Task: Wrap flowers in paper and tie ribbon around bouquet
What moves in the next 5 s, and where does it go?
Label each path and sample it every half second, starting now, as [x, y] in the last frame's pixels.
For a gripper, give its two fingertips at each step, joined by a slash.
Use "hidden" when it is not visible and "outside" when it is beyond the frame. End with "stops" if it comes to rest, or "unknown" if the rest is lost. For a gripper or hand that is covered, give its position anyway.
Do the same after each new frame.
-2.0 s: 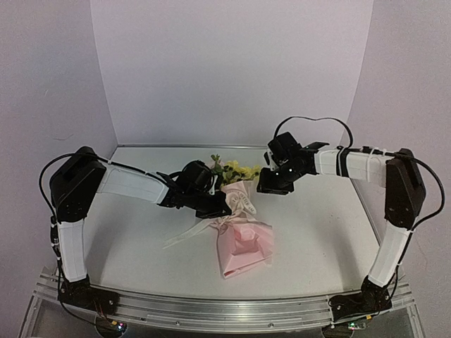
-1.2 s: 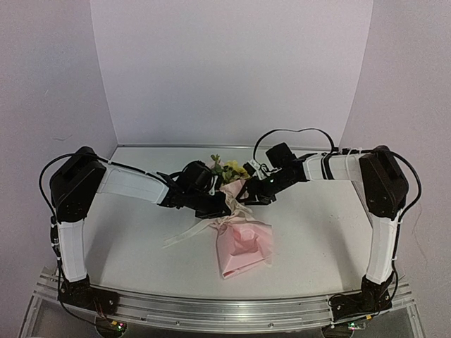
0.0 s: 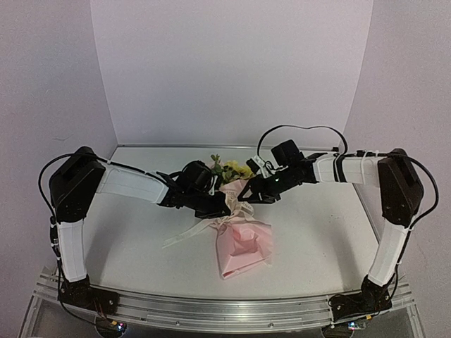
cream printed ribbon: [218, 220] [218, 220] [218, 220] [219, 220] [217, 221] [214, 222] [211, 223] stops
left gripper: [231, 211]/[230, 214] [231, 211]/[230, 214] [231, 211]/[230, 214] [229, 210]/[227, 213] [222, 215]/[220, 218] [213, 222]/[212, 225] [205, 229]/[203, 232] [202, 232]/[201, 235] [212, 226]/[211, 229] [219, 220]/[217, 223] [219, 219]/[218, 222]
right gripper: [238, 198]/[242, 201] [236, 195]/[239, 199] [237, 200]/[242, 204] [248, 197]/[253, 202] [244, 206]/[250, 211] [235, 217]/[243, 223] [229, 221]/[237, 229] [227, 216]/[233, 227] [226, 220]/[233, 231] [229, 217]/[237, 228] [227, 222]/[235, 231]

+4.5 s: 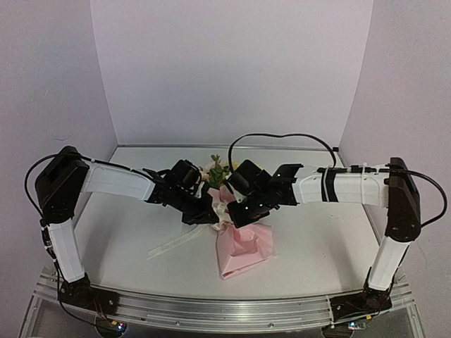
right gripper: [229, 217]/[237, 227] [227, 223]/[235, 231] [224, 229]/[233, 235] [224, 222]/[231, 226] [221, 221]/[229, 223] [224, 215]/[234, 221] [229, 209]/[240, 218] [232, 208]/[241, 219] [234, 210]/[240, 221] [231, 209]/[240, 219] [227, 212]/[236, 220]

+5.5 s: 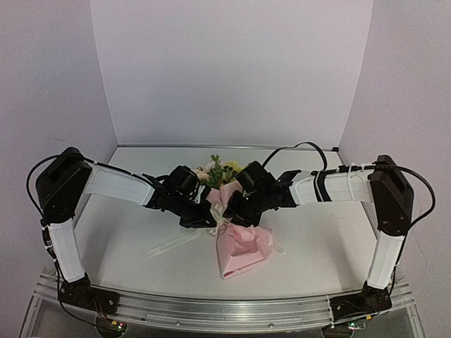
cream printed ribbon: [214, 226] [214, 226] [214, 226] [214, 226] [214, 226] [214, 225] [213, 225] [212, 224] [216, 223] [219, 222] [221, 219]
left gripper: [216, 224]/[215, 227] [216, 224]/[215, 227] [215, 226]/[213, 228] [214, 226]/[212, 229] [214, 225]/[212, 228] [213, 225]/[211, 228] [212, 227]/[211, 229] [213, 228]/[211, 230] [227, 227]/[225, 230] [243, 227]/[241, 230] [253, 223]/[251, 226]
right gripper: [223, 215]/[231, 222] [222, 217]/[234, 225] [223, 217]/[237, 226] [226, 213]/[237, 222] [229, 206]/[234, 214] [229, 204]/[232, 212] [228, 203]/[231, 211] [230, 197]/[231, 204] [233, 195]/[234, 201] [237, 192]/[239, 197] [240, 191]/[242, 195]

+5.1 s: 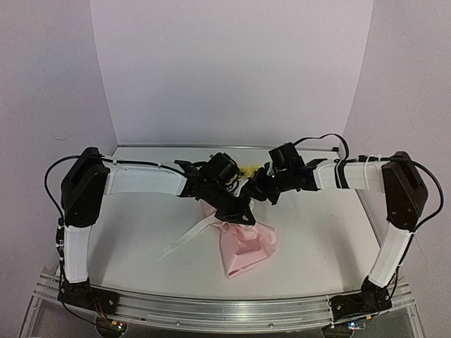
left gripper: [256, 222]/[254, 225] [253, 227]/[250, 230] [249, 233]/[247, 236] [247, 234]/[242, 237] [239, 218]/[230, 222] [224, 194]/[216, 199] [222, 182]/[218, 188] [224, 185]/[220, 190] [222, 187]/[220, 191] [221, 189]/[219, 192] [215, 196]/[214, 199]
right gripper: [241, 191]/[242, 195] [239, 192]/[241, 196] [235, 188]/[237, 191] [230, 180]/[235, 186] [231, 179]/[242, 190] [239, 195]/[254, 204] [245, 222]/[260, 228] [245, 230]/[255, 234] [244, 228]/[251, 231] [245, 221]/[248, 224] [249, 211]/[251, 214]

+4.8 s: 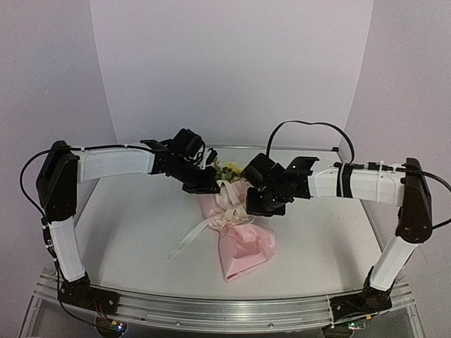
left gripper: [220, 190]/[218, 193] [206, 208]/[204, 211] [204, 219]/[202, 222] [205, 216]/[203, 219] [200, 212]/[199, 214] [191, 216]/[189, 219] [190, 214]/[189, 217] [201, 208]/[200, 211] [213, 203]/[210, 206] [209, 205]/[199, 213] [210, 212]/[198, 220]
right gripper: [247, 211]/[249, 214] [253, 211]/[256, 214] [251, 226]/[254, 229] [248, 227]/[251, 230] [249, 217]/[252, 220] [259, 219]/[262, 222] [261, 219]/[264, 222] [257, 215]/[260, 218] [252, 213]/[255, 215] stops

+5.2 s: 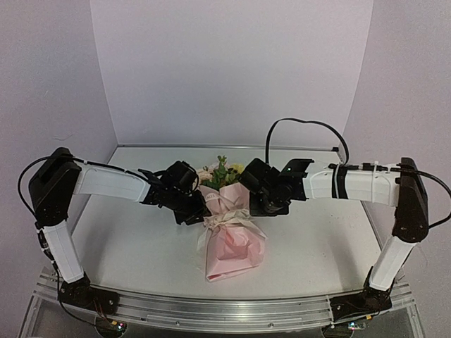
cream printed ribbon: [225, 221] [224, 221] [223, 220] [223, 220] [222, 221] [223, 221] [222, 221] [216, 221] [213, 222] [216, 223] [217, 224]
left gripper: [211, 215]/[202, 222] [203, 217]/[198, 221] [196, 218]/[194, 221] [191, 217]/[189, 220] [184, 215]/[182, 217] [179, 212]/[177, 214] [176, 212]/[174, 214] [180, 208]/[176, 210] [183, 211]/[175, 214] [183, 218]/[171, 222] [182, 219]/[169, 223]
right gripper: [250, 213]/[253, 216] [252, 216]/[255, 219] [254, 219]/[257, 221] [259, 228]/[262, 230] [262, 229]/[265, 232] [265, 230]/[268, 233] [266, 233]/[269, 235] [247, 235]/[250, 238] [241, 234]/[243, 237] [252, 231]/[255, 234] [259, 232]/[262, 234]

